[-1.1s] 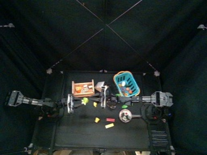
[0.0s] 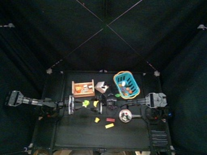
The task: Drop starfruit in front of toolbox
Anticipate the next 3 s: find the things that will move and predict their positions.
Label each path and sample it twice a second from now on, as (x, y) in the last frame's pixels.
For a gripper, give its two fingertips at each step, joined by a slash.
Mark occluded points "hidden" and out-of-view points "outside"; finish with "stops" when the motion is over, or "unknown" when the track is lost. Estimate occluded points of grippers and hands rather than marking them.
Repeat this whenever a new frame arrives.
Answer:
right gripper: (87, 100)/(86, 108) (85, 100)/(85, 108) (84, 100)/(84, 108) (86, 100)/(85, 109) (88, 101)/(88, 109) (94, 102)/(94, 110) (97, 102)/(97, 111)

